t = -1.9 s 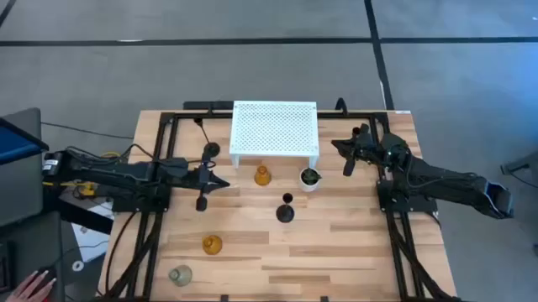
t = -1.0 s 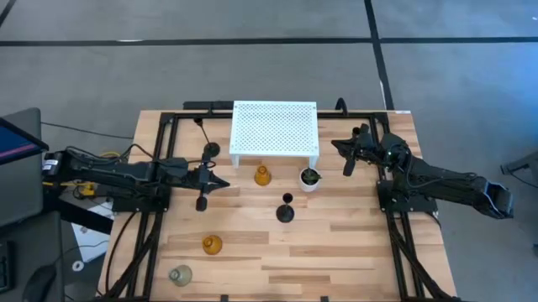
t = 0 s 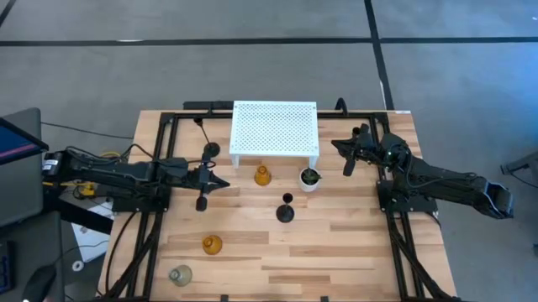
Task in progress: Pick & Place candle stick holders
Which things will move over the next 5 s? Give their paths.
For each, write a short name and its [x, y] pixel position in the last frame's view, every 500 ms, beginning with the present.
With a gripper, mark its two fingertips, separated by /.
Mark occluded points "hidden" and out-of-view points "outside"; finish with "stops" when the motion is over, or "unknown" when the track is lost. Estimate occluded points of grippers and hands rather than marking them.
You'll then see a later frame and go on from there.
robot's left gripper: [230, 184]/[230, 185] [230, 184]/[230, 185] [230, 184]/[230, 185] [230, 184]/[230, 185] [230, 184]/[230, 185] [230, 184]/[230, 184] [230, 184]/[230, 184] [230, 183]/[230, 184] [226, 177]/[226, 177] [220, 164]/[220, 164] [212, 157]/[212, 157]
robot's right gripper: [331, 141]/[331, 141] [331, 141]/[331, 141] [331, 141]/[331, 141] [331, 141]/[331, 141] [331, 141]/[331, 141] [331, 141]/[331, 141] [331, 141]/[331, 141] [331, 141]/[331, 141] [334, 153]/[334, 153] [342, 154]/[342, 154] [342, 154]/[342, 154]

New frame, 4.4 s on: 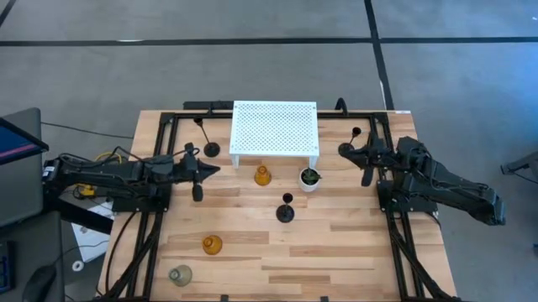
robot's left gripper: [221, 168]/[221, 168] [212, 157]/[212, 157] [202, 149]/[202, 149] [198, 144]/[198, 144] [193, 138]/[201, 144] [197, 135]/[208, 141] [195, 129]/[206, 134] [199, 128]/[211, 133] [200, 128]/[211, 133] [204, 129]/[208, 131] [209, 132]/[209, 132]

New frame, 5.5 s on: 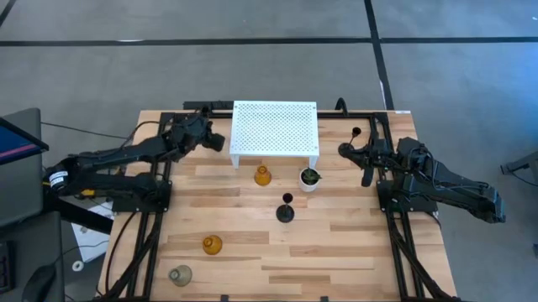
black candlestick holder: [209, 127] [214, 102] [228, 97] [242, 92] [250, 93] stops
robot's left gripper: [211, 121]/[212, 121] [221, 96]/[222, 96] [247, 88]/[247, 88] [251, 89]/[251, 89] [256, 92]/[256, 92] [256, 91]/[257, 92] [255, 91]/[257, 93] [254, 90]/[258, 94] [252, 88]/[260, 96] [251, 86]/[262, 96] [248, 82]/[259, 92]

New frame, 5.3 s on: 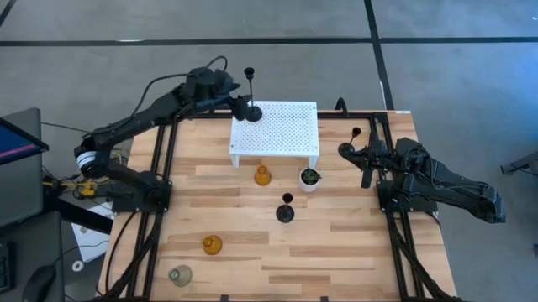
robot's left gripper: [239, 86]/[251, 97] [235, 116]/[241, 131] [240, 154]/[241, 171] [241, 159]/[243, 174] [242, 159]/[244, 174] [239, 160]/[239, 174] [223, 174]/[223, 180] [223, 178]/[222, 182] stops
robot's right gripper: [342, 155]/[342, 155] [342, 155]/[342, 155] [342, 152]/[342, 152] [343, 150]/[343, 150] [341, 167]/[341, 167] [332, 182]/[332, 182] [327, 175]/[327, 175] [314, 190]/[314, 190] [307, 205]/[307, 205] [293, 212]/[292, 203] [283, 217]/[282, 205]

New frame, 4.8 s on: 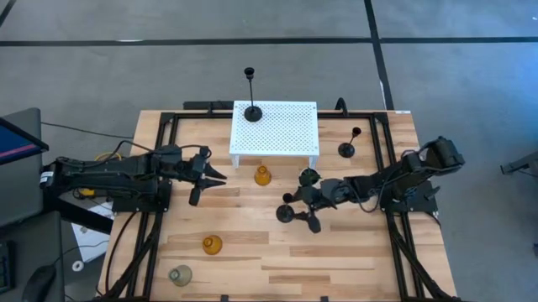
black candlestick holder: [285, 208] [286, 211] [285, 185] [284, 160] [277, 119] [278, 97] [278, 94] [276, 95] stops
robot's right gripper: [286, 217]/[284, 204] [283, 212]/[282, 209] [281, 205]/[281, 204] [283, 161]/[283, 161] [275, 114]/[275, 114] [274, 92]/[274, 92] [275, 90]/[275, 90] [273, 93]/[273, 93] [273, 93]/[273, 93] [274, 101]/[277, 93] [280, 101]/[283, 90]

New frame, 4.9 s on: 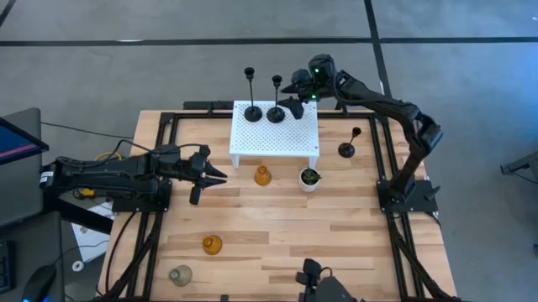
robot's right gripper: [278, 103]/[281, 92] [303, 102]/[306, 92] [333, 116]/[334, 114] [345, 133]/[345, 133] [356, 153]/[356, 153] [354, 157]/[354, 157] [350, 159]/[351, 159] [349, 161]/[349, 161] [351, 149]/[351, 149] [349, 146]/[357, 144] [341, 142]/[352, 139]

